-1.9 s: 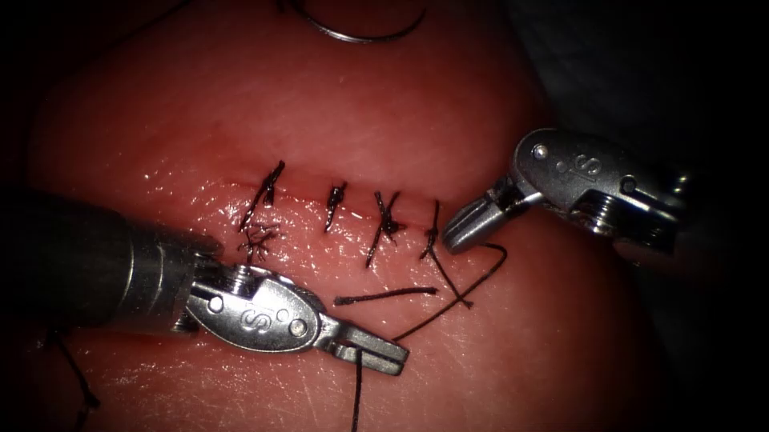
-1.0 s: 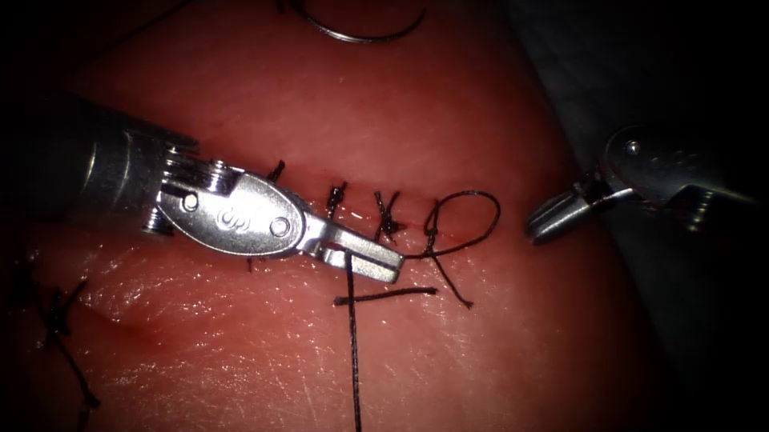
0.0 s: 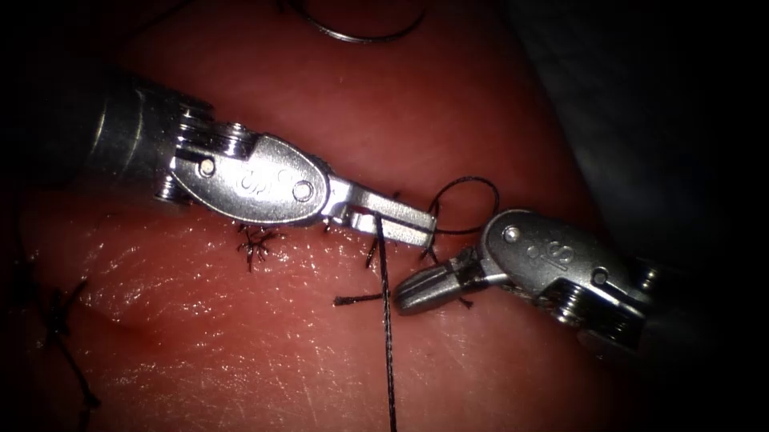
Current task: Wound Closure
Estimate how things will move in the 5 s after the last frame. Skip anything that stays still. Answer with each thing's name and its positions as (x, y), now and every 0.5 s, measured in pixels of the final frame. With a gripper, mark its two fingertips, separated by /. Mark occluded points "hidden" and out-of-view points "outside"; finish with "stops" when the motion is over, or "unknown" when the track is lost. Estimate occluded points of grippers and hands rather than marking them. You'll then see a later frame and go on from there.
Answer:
long black suture thread: (417, 252) (408, 250) (406, 248) (410, 245) (411, 250) (411, 256) (414, 260) (416, 265) (418, 269) (418, 271) (418, 276)
left gripper: (434, 222)/(428, 242) (423, 251)/(417, 271) (418, 257)/(412, 276) (415, 248)/(410, 266) (414, 238)/(409, 255) (412, 227)/(408, 244) (418, 229)/(414, 245) (423, 232)/(420, 248) stops
right gripper: (396, 300)/(401, 312) (370, 231)/(371, 242) (358, 195)/(360, 206) (357, 181)/(360, 193) (376, 217)/(382, 229) (400, 265)/(410, 277) (416, 273)/(440, 294) (424, 269)/(467, 303) (427, 269)/(485, 314) (406, 284)/(464, 330) (413, 299)/(470, 343)

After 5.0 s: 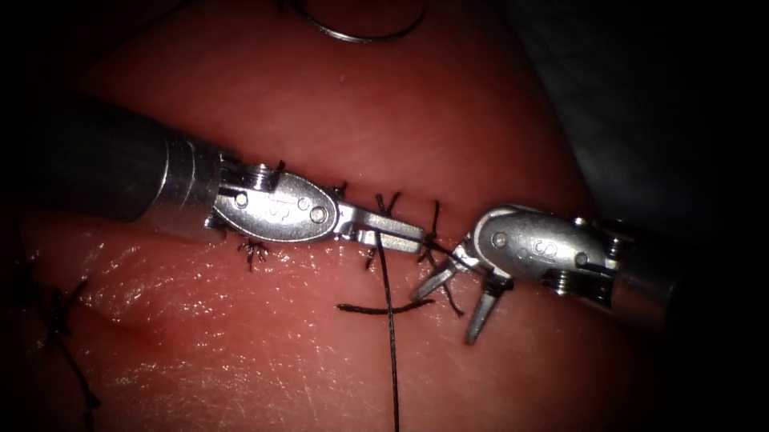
long black suture thread: (418, 276) (415, 276) (411, 278) (396, 278) (375, 282) (375, 302) (378, 317) (379, 318) (381, 314) (390, 310) (405, 313)
short black thread piece: (384, 310) (384, 307) (385, 313) (382, 304) (407, 247) (417, 235) (447, 214) (443, 213) (478, 165) (493, 142) (500, 161)
left gripper: (423, 233)/(419, 250) (423, 240)/(418, 257) (418, 242)/(413, 259) (402, 258)/(398, 275) (374, 286)/(370, 304) (363, 354)/(358, 372) (342, 421)/(336, 430) (325, 430)/(319, 430) (319, 430)/(313, 430) (325, 430)/(319, 430) (344, 430)/(338, 430)
right gripper: (413, 299)/(470, 343) (407, 280)/(463, 323) (420, 294)/(444, 313) (423, 287)/(431, 294) (422, 234)/(430, 240) (447, 200)/(454, 206) (454, 182)/(458, 190) (457, 180)/(460, 189) (499, 152)/(500, 161) (515, 142)/(514, 154) (517, 181)/(512, 206)

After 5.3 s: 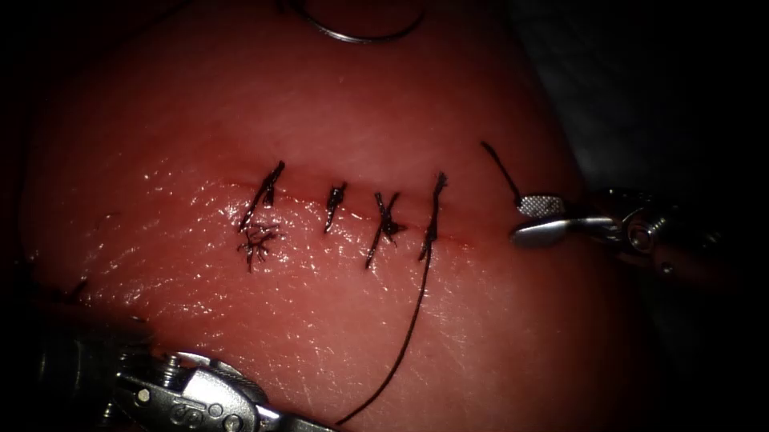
long black suture thread: (413, 314) (412, 318) (412, 318) (414, 316) (416, 314) (416, 313) (406, 303) (392, 292) (392, 296) (392, 300) (399, 301)
short black thread piece: (505, 173) (528, 171) (537, 170) stops
left gripper: (356, 430)/(350, 430) (347, 430)/(341, 430) (348, 430)/(342, 430) (355, 430)/(349, 430) (363, 430)/(357, 430) (361, 430)/(355, 430) (354, 430)/(348, 430) (341, 430)/(335, 430) (334, 430)/(328, 430) (327, 430)/(321, 430) (346, 421)/(340, 429)
right gripper: (519, 204)/(511, 236) (553, 216)/(547, 235) (544, 210)/(536, 229) (507, 191)/(495, 221) (469, 173)/(454, 214) (434, 176)/(421, 212) (413, 169)/(405, 188) (414, 157)/(410, 168) (418, 157)/(414, 170) (423, 157)/(418, 172) (447, 152)/(435, 195)

